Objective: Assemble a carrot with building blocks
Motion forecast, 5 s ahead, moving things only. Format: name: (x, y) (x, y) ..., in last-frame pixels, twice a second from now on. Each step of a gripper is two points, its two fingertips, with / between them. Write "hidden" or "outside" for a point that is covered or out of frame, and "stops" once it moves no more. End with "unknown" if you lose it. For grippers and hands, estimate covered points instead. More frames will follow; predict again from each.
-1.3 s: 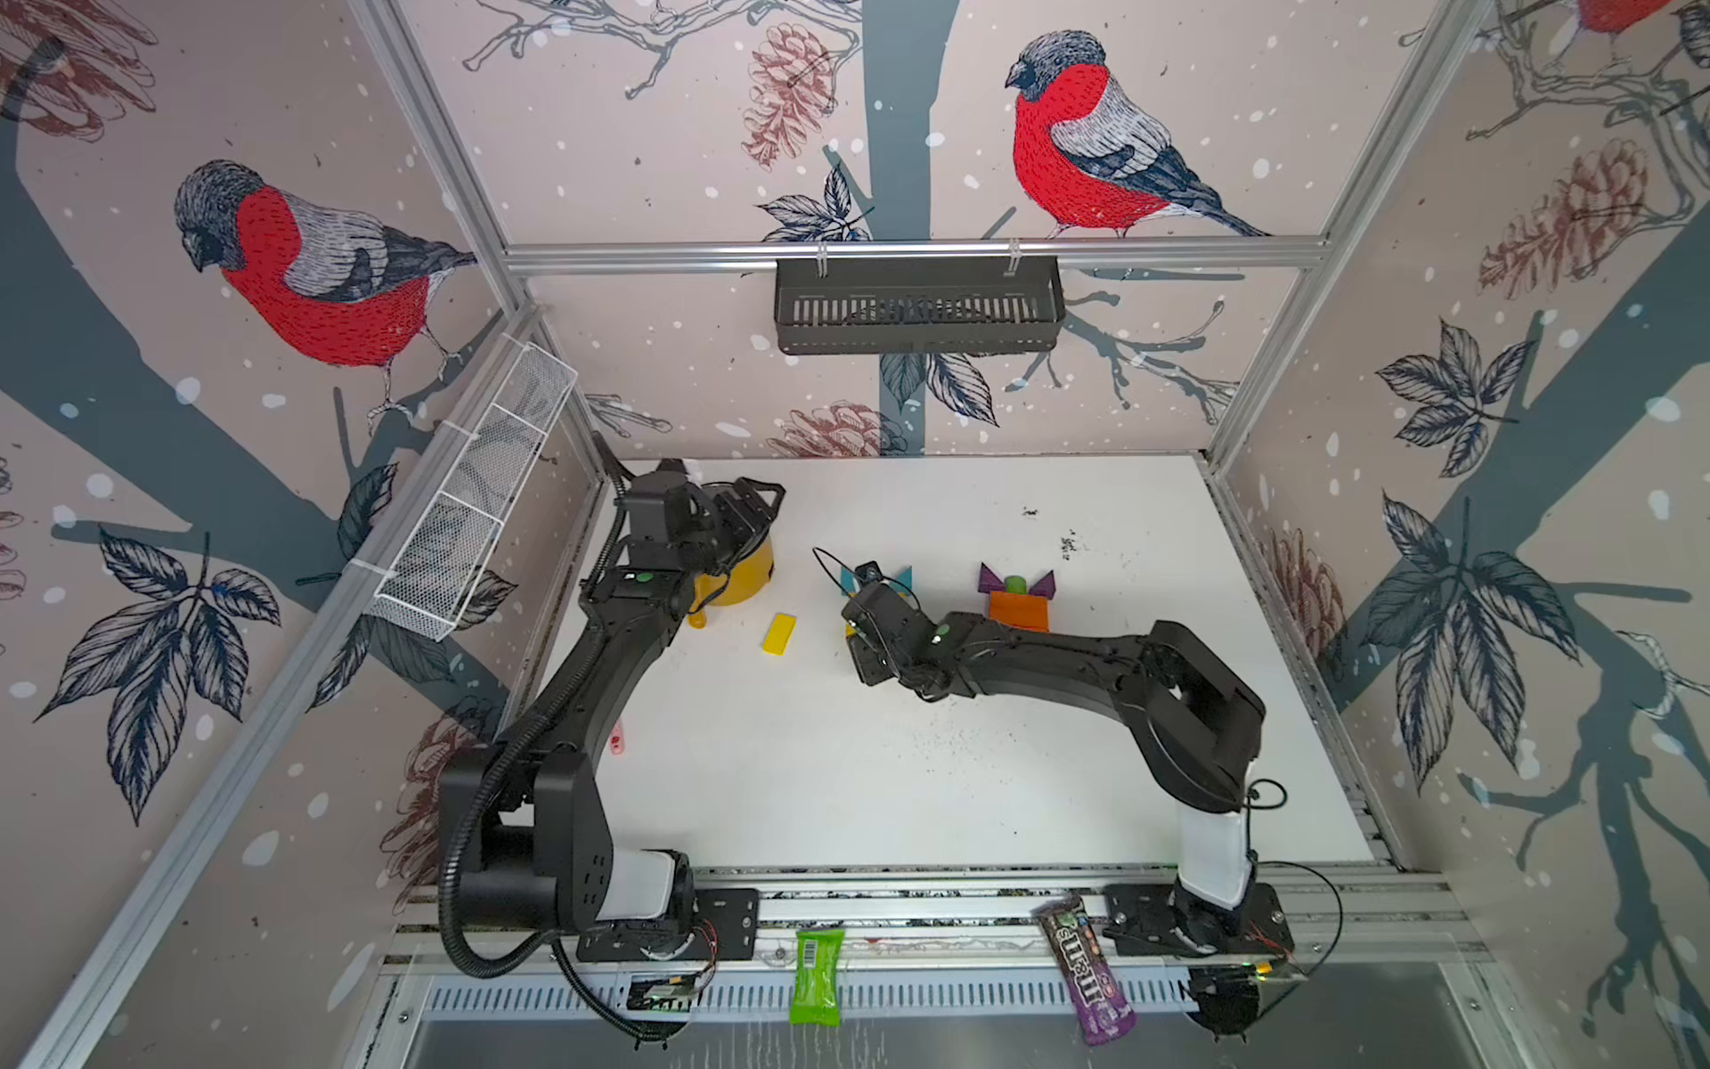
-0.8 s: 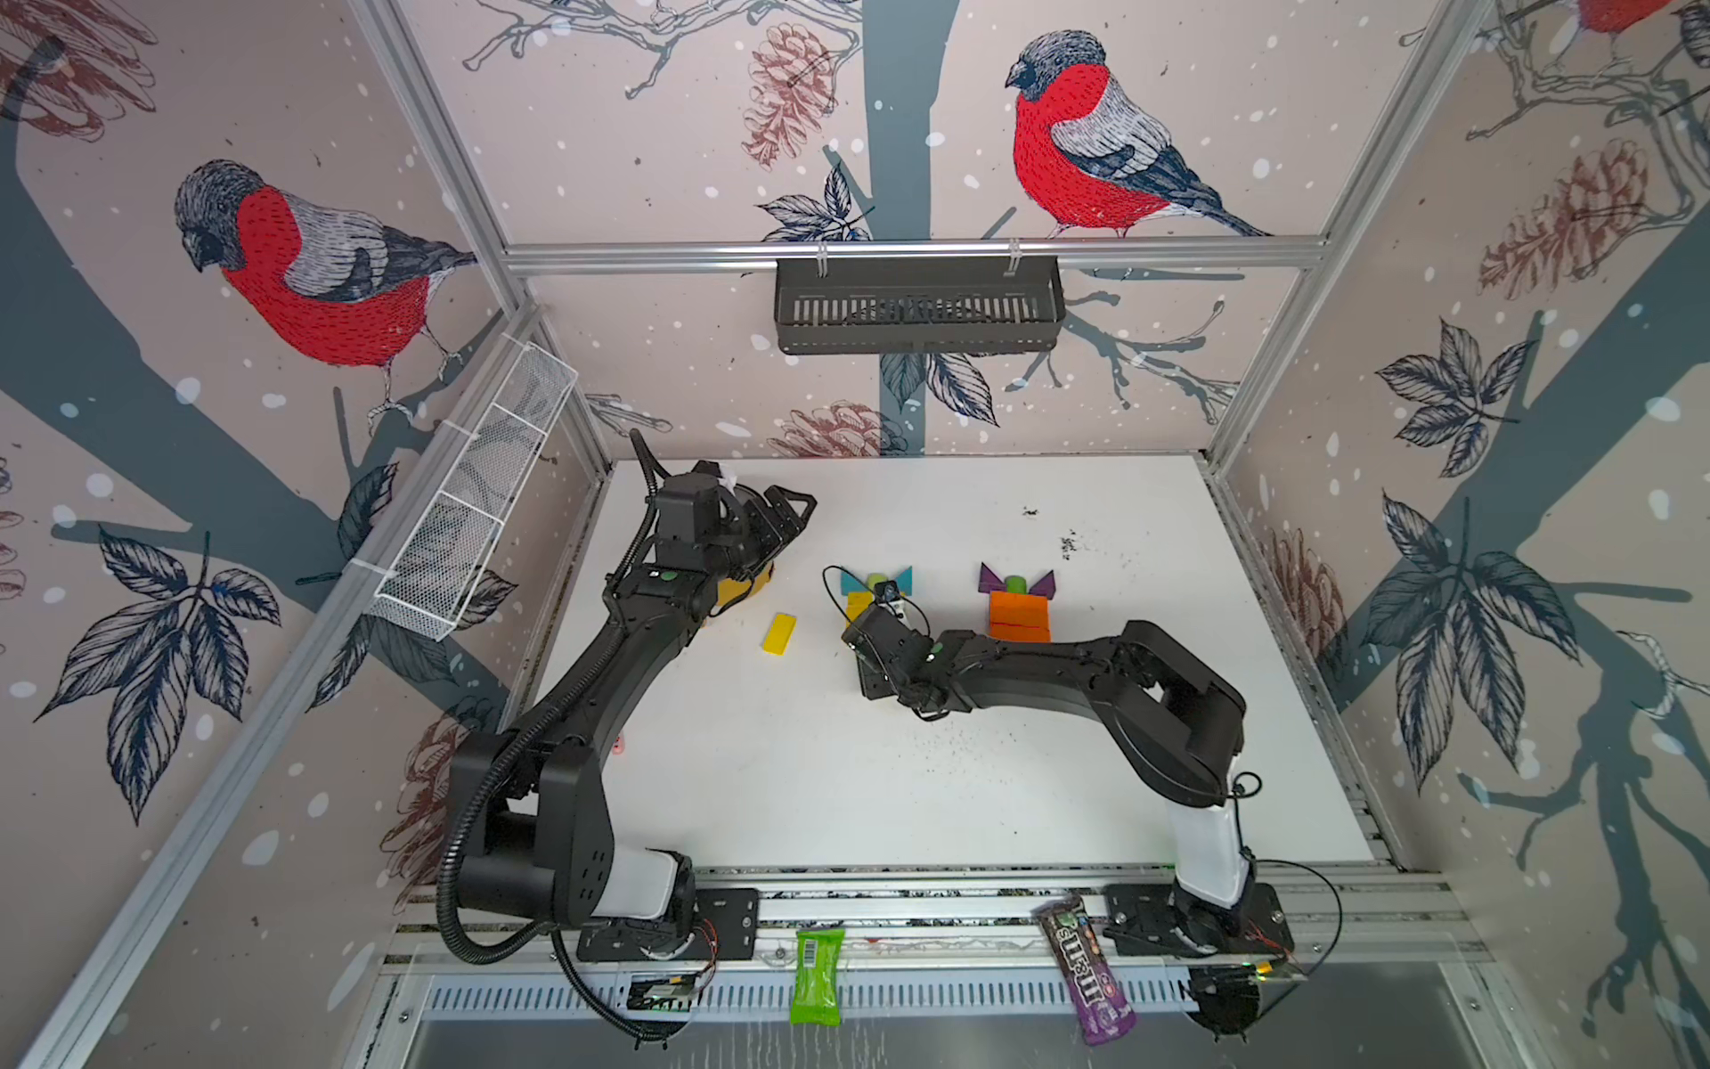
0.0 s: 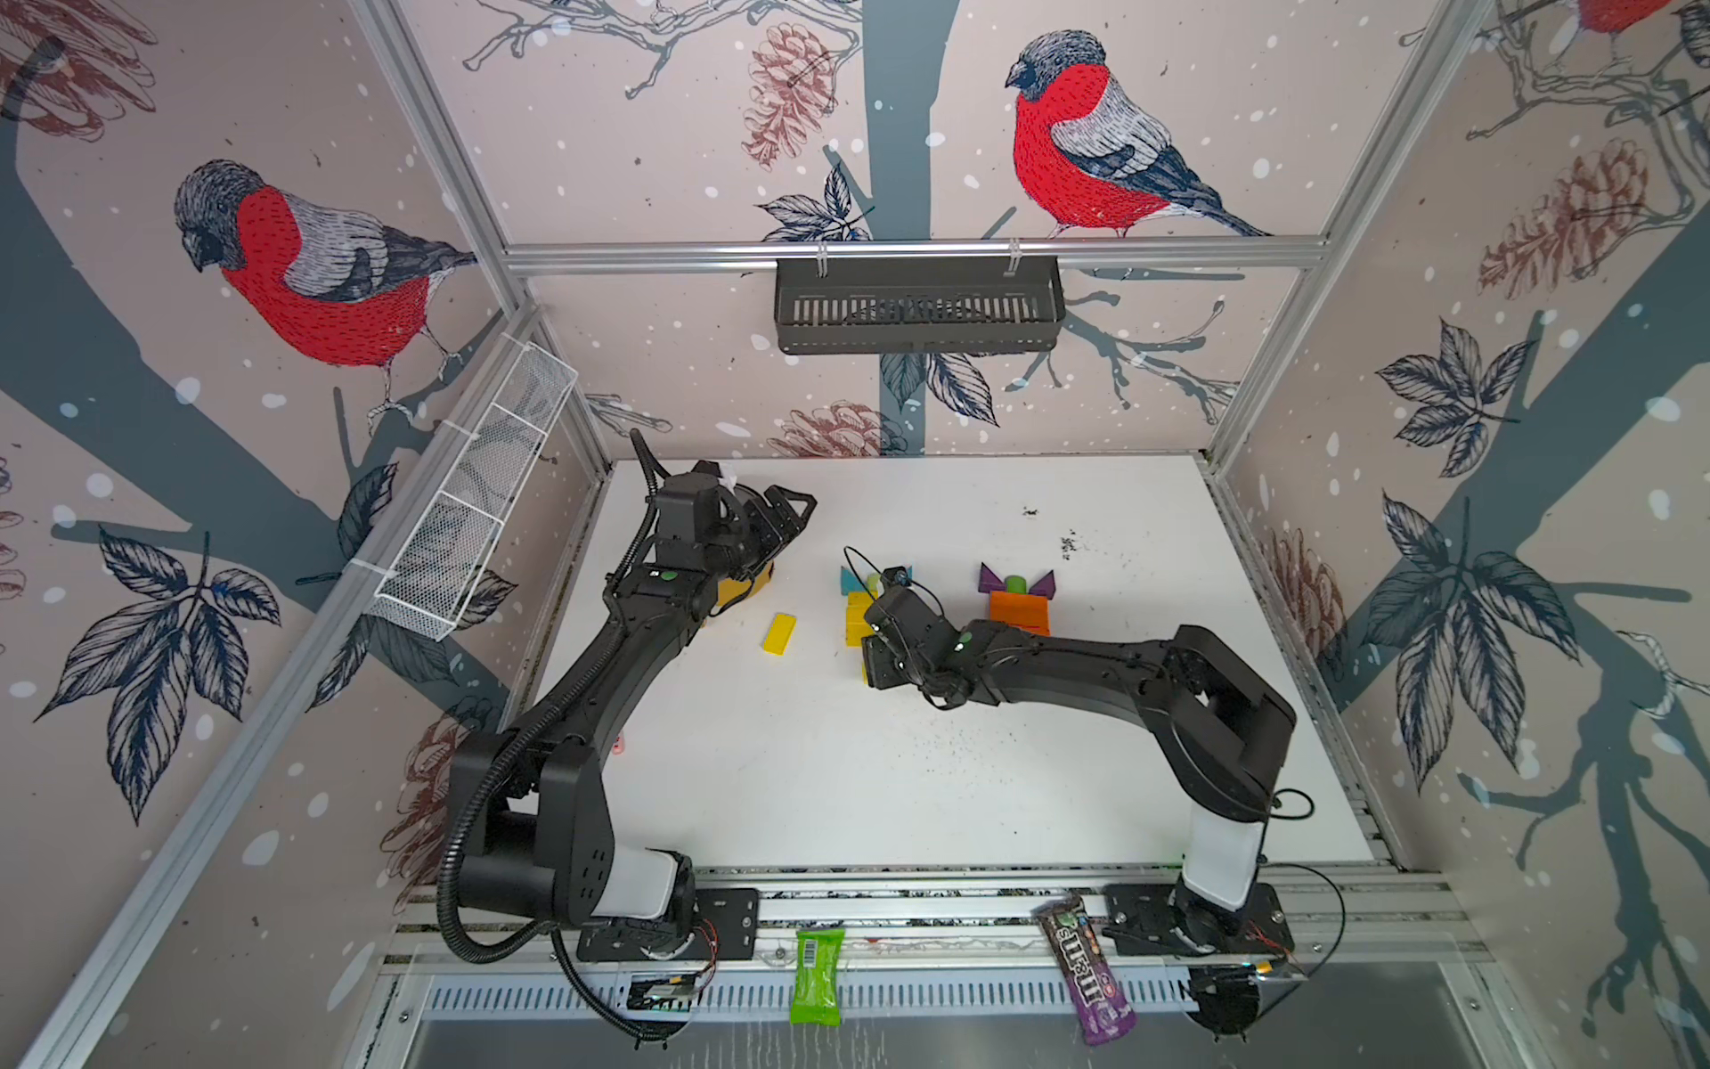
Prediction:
robot's left gripper: (781, 534)/(814, 501) (792, 543)/(823, 510) (792, 543)/(824, 510) (793, 544)/(825, 511) (794, 544)/(826, 511) (795, 544)/(826, 511) (795, 544)/(826, 512) (782, 533)/(813, 500) (692, 516)/(725, 474) (679, 518)/(712, 474) (671, 520)/(701, 475)
robot's right gripper: (865, 655)/(903, 647) (882, 687)/(912, 671) (879, 683)/(903, 670) (877, 674)/(901, 663) (876, 670)/(901, 661) (873, 670)/(898, 660) (872, 669)/(898, 660) (864, 633)/(898, 622) (828, 616)/(885, 584) (780, 655)/(818, 605) (767, 658)/(800, 609)

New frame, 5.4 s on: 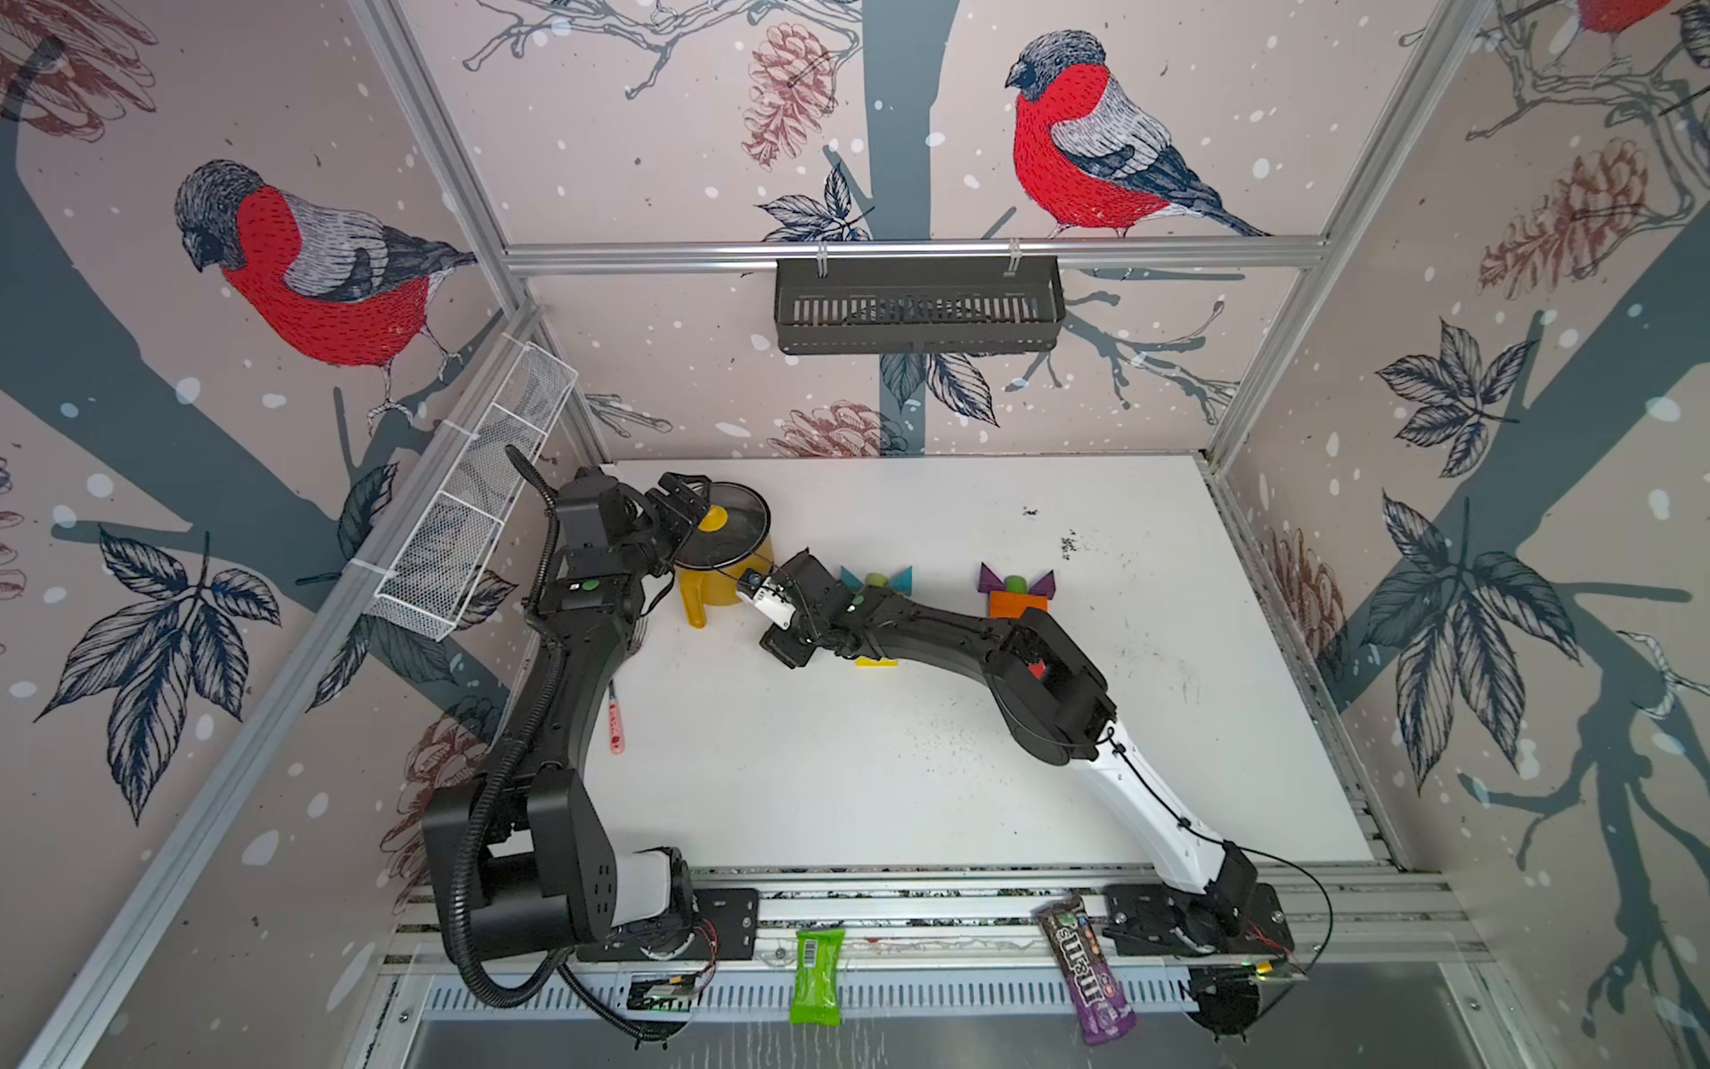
robot's left gripper: (680, 523)/(707, 480) (685, 521)/(710, 479) (749, 526)/(778, 490) (805, 542)/(838, 511) (800, 541)/(834, 510) (801, 543)/(834, 511) (815, 546)/(848, 516) (838, 556)/(873, 528) stops
robot's right gripper: (764, 646)/(785, 615) (758, 656)/(781, 628) (844, 647)/(879, 632) (876, 678)/(913, 670) (868, 688)/(905, 681) (863, 693)/(906, 686) (884, 674)/(925, 664) (908, 705)/(933, 690) (895, 718)/(921, 699) (883, 704)/(911, 687) (876, 704)/(900, 689)

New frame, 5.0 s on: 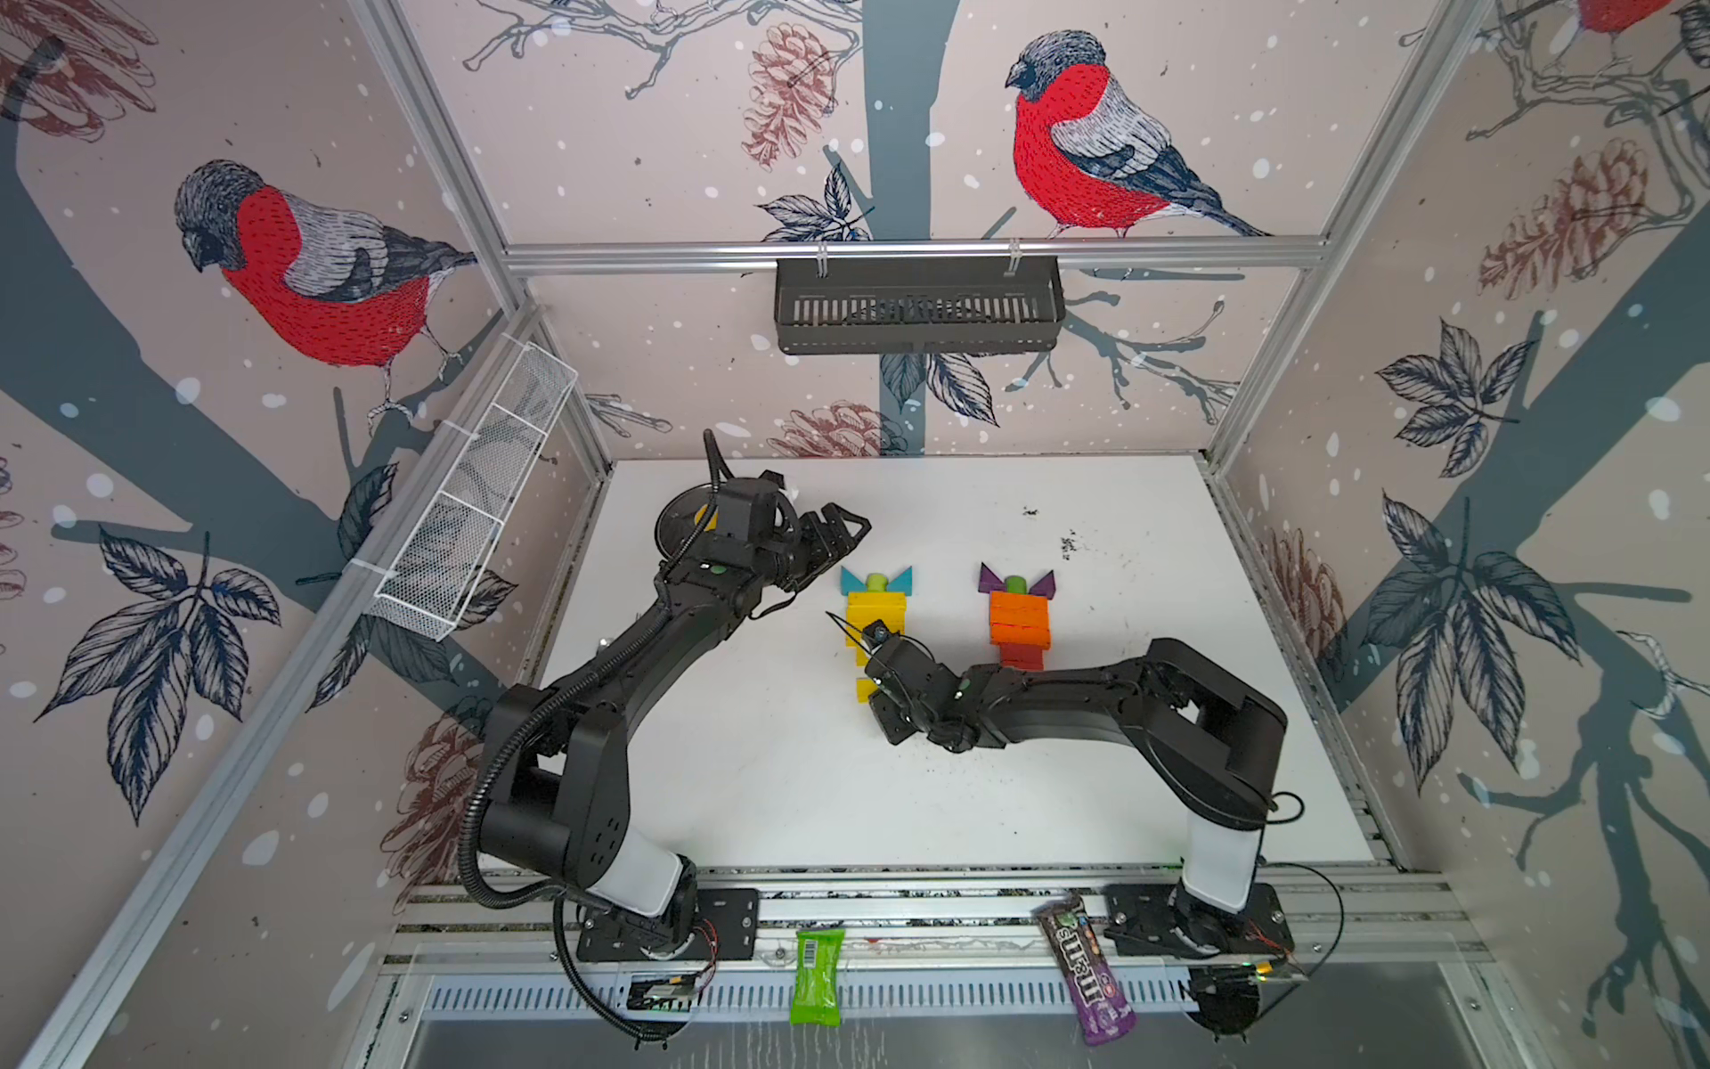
robot's left gripper: (833, 553)/(869, 525) (833, 553)/(869, 525) (833, 553)/(869, 525) (833, 553)/(869, 525) (833, 555)/(869, 526) (833, 555)/(869, 527) (834, 555)/(869, 527) (834, 555)/(869, 527) (814, 536)/(850, 509) (758, 486)/(820, 475) (668, 612)/(737, 591)
robot's right gripper: (876, 704)/(900, 689) (876, 697)/(902, 684) (874, 693)/(902, 680) (876, 692)/(908, 675) (892, 694)/(919, 678) (893, 690)/(919, 675) (890, 688)/(916, 672) (884, 689)/(910, 672) (900, 640)/(933, 625) (989, 564)/(1053, 554) (1004, 565)/(1068, 562)

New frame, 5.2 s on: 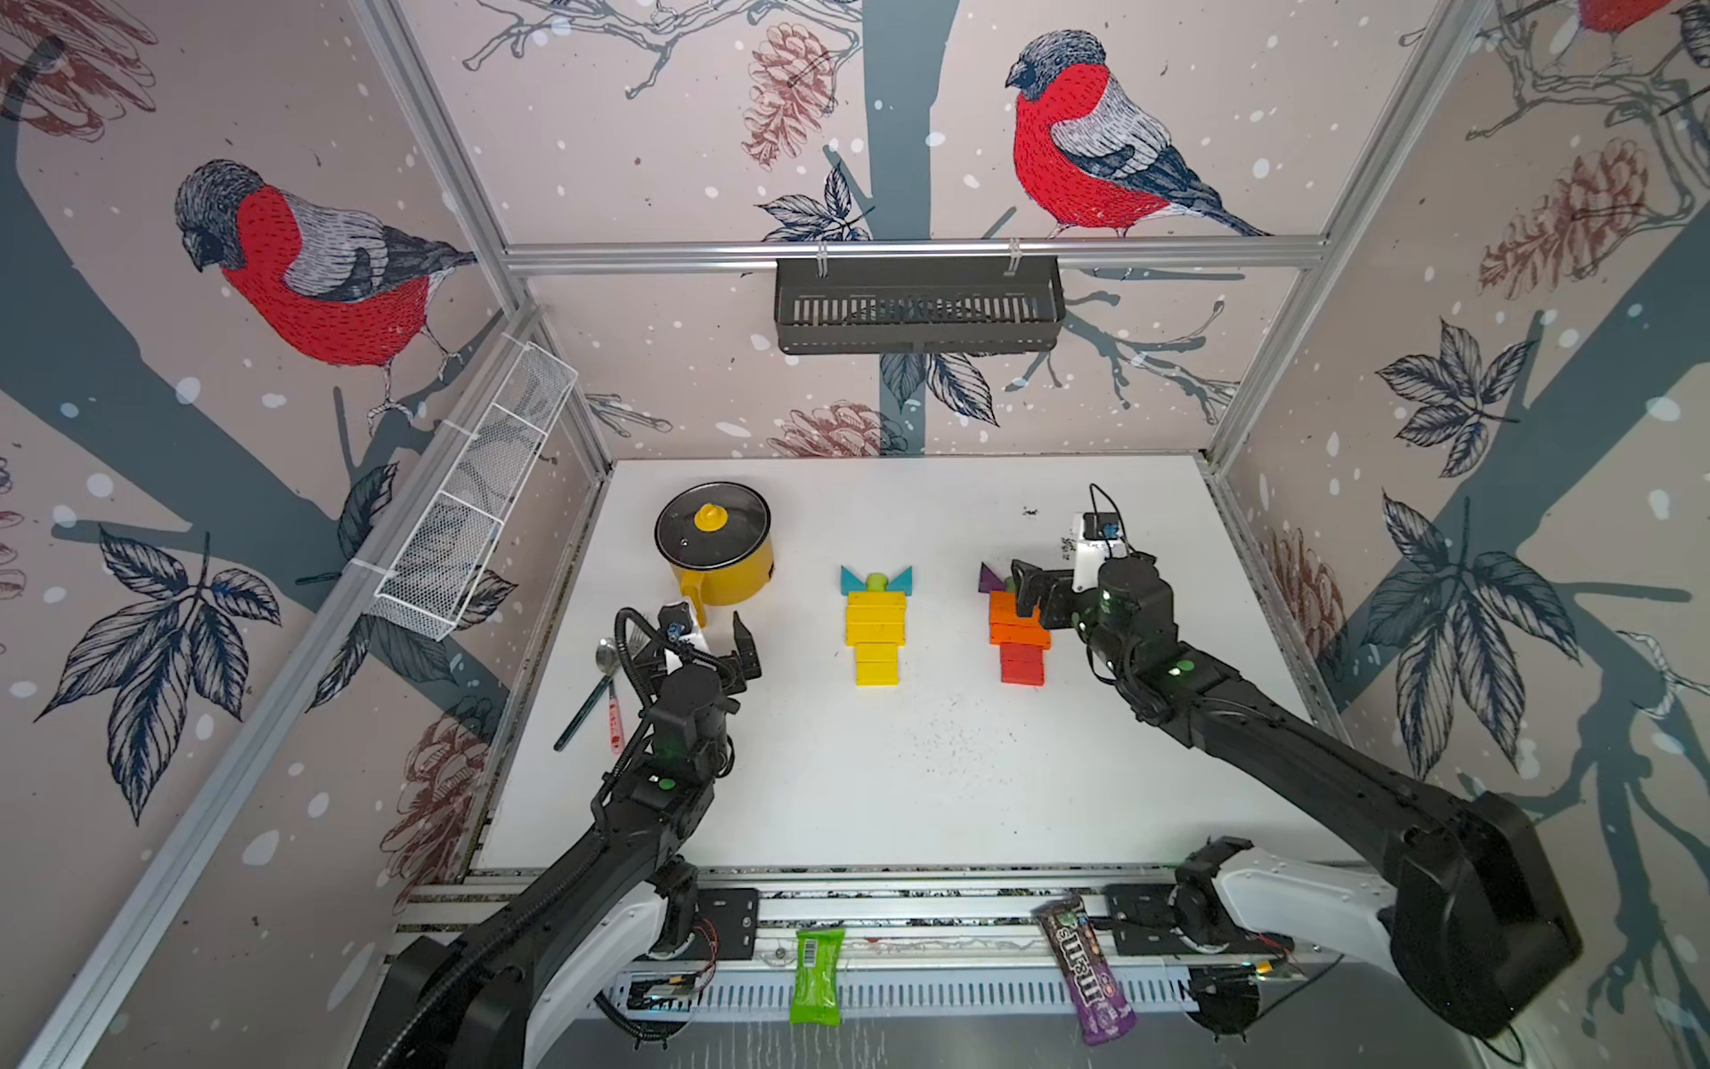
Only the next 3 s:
robot's left gripper: (661, 631)/(733, 616) (630, 632)/(698, 612) (661, 594)/(727, 587) stops
robot's right gripper: (1015, 564)/(1079, 562) (1044, 559)/(1108, 558) (1069, 569)/(1134, 570) (1112, 580)/(1180, 583) (1109, 604)/(1178, 606) (1136, 587)/(1204, 598) (1129, 591)/(1196, 599)

